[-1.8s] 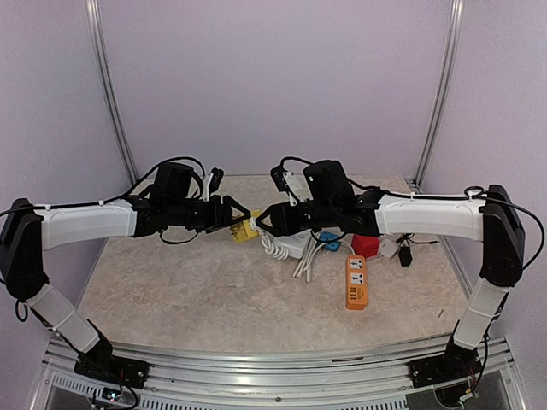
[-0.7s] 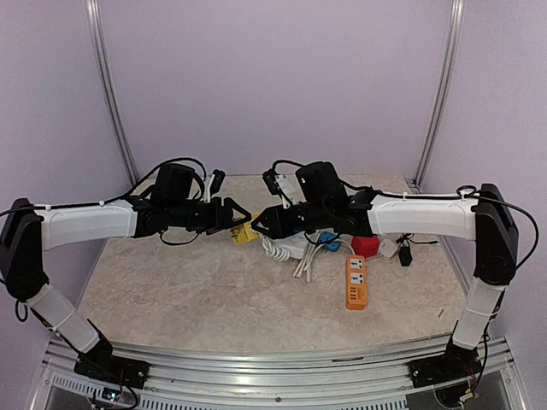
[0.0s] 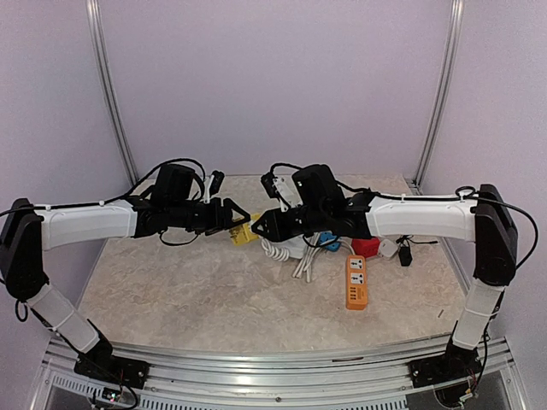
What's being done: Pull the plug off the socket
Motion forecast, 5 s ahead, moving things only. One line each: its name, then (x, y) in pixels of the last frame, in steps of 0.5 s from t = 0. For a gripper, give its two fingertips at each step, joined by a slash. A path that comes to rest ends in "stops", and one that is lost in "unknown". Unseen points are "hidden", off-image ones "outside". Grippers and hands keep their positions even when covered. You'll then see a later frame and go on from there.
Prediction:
robot's left gripper: (235, 223)/(249, 218) (235, 223)/(249, 219) (233, 222)/(247, 216) (234, 224)/(247, 219) (233, 223)/(246, 217) (232, 222)/(245, 216) (233, 223)/(246, 217) (235, 221)/(249, 218) (238, 218)/(251, 216) (237, 215)/(252, 214) (243, 215)/(256, 215)
robot's right gripper: (254, 228)/(260, 227) (256, 228)/(261, 228) (251, 227)/(257, 226) (255, 227)/(260, 227) (253, 229)/(262, 226) (251, 237)/(262, 231) (253, 239)/(257, 237) (258, 238)/(260, 237) (259, 236)/(262, 235) (258, 237)/(261, 236) (264, 236)/(266, 235)

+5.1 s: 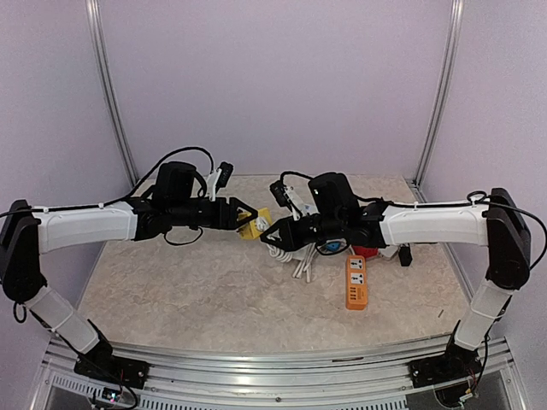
yellow cube socket: (255, 224) (254, 224) (256, 216) (256, 209) (258, 209) (260, 207) (259, 209) (254, 220) (254, 234) stops
white plug: (262, 224) (262, 224) (263, 218) (263, 210) (266, 210) (268, 207) (269, 207) (265, 217) (262, 228) (262, 232) (262, 234)
white power strip: (306, 226) (306, 226) (307, 226) (309, 225) (310, 225) (313, 223) stops
robot's left gripper: (241, 214)/(255, 215) (240, 214)/(255, 215) (241, 211)/(253, 213) (243, 194)/(257, 198) (245, 200)/(255, 204) (243, 207)/(252, 207) (235, 209)/(245, 202) (244, 216)/(253, 201) (253, 232)/(262, 217) (255, 236)/(263, 224) (253, 232)/(264, 226)
robot's right gripper: (264, 236)/(266, 235) (263, 236)/(265, 235) (265, 234)/(267, 233) (264, 220)/(266, 219) (265, 225)/(267, 224) (265, 224)/(267, 223) (272, 217)/(274, 215) (267, 233)/(268, 230) (268, 238)/(269, 235) (269, 240)/(271, 237) (269, 243)/(271, 240)

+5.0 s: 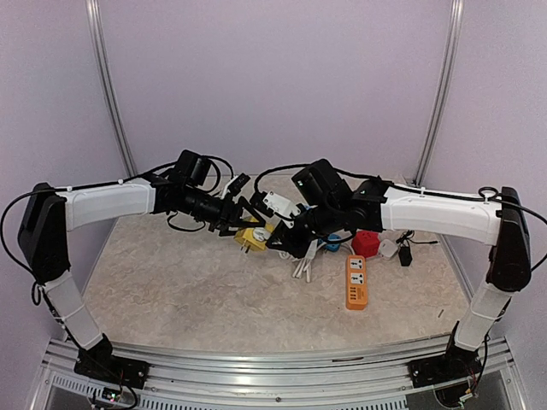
yellow cube socket: (253, 235) (251, 235) (249, 232) (251, 231) (248, 230) (238, 223) (238, 212) (241, 208) (244, 207) (247, 207) (249, 207)
white plug: (262, 234) (259, 236) (255, 233) (258, 233) (254, 233) (243, 228) (242, 223) (244, 220) (247, 218) (249, 217) (252, 215)
robot's left gripper: (253, 232)/(264, 226) (250, 229)/(262, 226) (245, 228)/(255, 222) (249, 226)/(257, 222) (248, 226)/(258, 223) (229, 218)/(242, 221) (234, 193)/(244, 208) (243, 195)/(250, 210) (242, 192)/(250, 205) (245, 193)/(251, 205) (247, 193)/(251, 200)
robot's right gripper: (269, 243)/(271, 240) (267, 246)/(269, 244) (260, 242)/(262, 240) (265, 239)/(267, 237) (265, 242)/(268, 240) (262, 218)/(283, 205) (258, 233)/(271, 214) (251, 241)/(259, 225) (252, 238)/(253, 236) (258, 234)/(259, 232) (259, 230)/(260, 228)

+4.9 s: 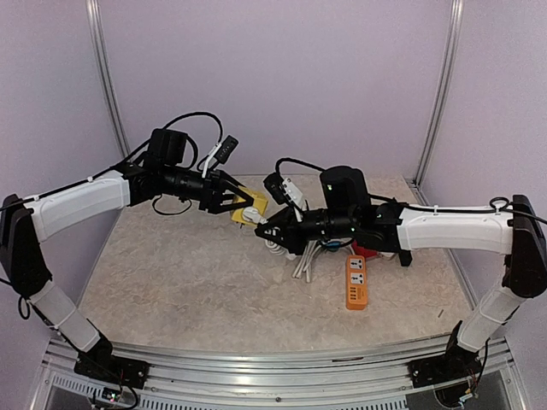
yellow cube socket: (249, 207) (251, 207) (247, 207) (245, 207) (231, 210) (226, 204) (215, 192) (212, 190) (215, 198) (212, 216) (216, 245)
white plug: (251, 214) (255, 216) (251, 215) (249, 212) (247, 210) (252, 205) (276, 205) (276, 214) (274, 243) (276, 257) (276, 258)
white power strip: (309, 224) (311, 224) (310, 223) (309, 223) (309, 223) (311, 222) (323, 218) (329, 214) stops
robot's left gripper: (248, 193)/(251, 201) (246, 194)/(255, 204) (243, 192)/(249, 200) (243, 192)/(247, 198) (224, 195)/(237, 203) (221, 193)/(233, 198) (205, 179)/(218, 180) (205, 180)/(218, 180) (210, 193)/(222, 192) (204, 211)/(219, 208) (211, 239)/(228, 238)
robot's right gripper: (258, 230)/(260, 228) (260, 234)/(262, 232) (257, 229)/(259, 227) (256, 227)/(257, 225) (250, 229)/(252, 227) (254, 226)/(256, 224) (286, 218)/(288, 216) (282, 220)/(284, 219) (275, 230)/(291, 221) (291, 204)/(318, 194) (327, 204)/(356, 199)

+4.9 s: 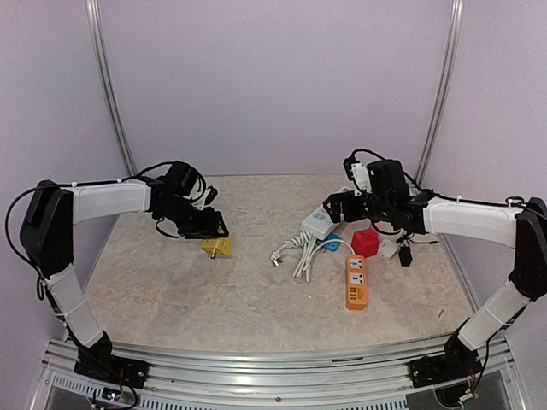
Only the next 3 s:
yellow cube socket: (216, 244) (218, 250) (221, 254) stops
robot's left gripper: (210, 237)/(227, 235) (212, 244)/(229, 243) (211, 241)/(234, 241) (193, 221)/(218, 218) (116, 202)/(140, 193) (90, 223)/(116, 214) (90, 225)/(117, 216)
robot's right gripper: (325, 204)/(354, 198) (330, 201)/(360, 196) (331, 200)/(361, 196) (336, 196)/(365, 193) (383, 197)/(409, 199) (414, 216)/(441, 217) (419, 213)/(447, 214)

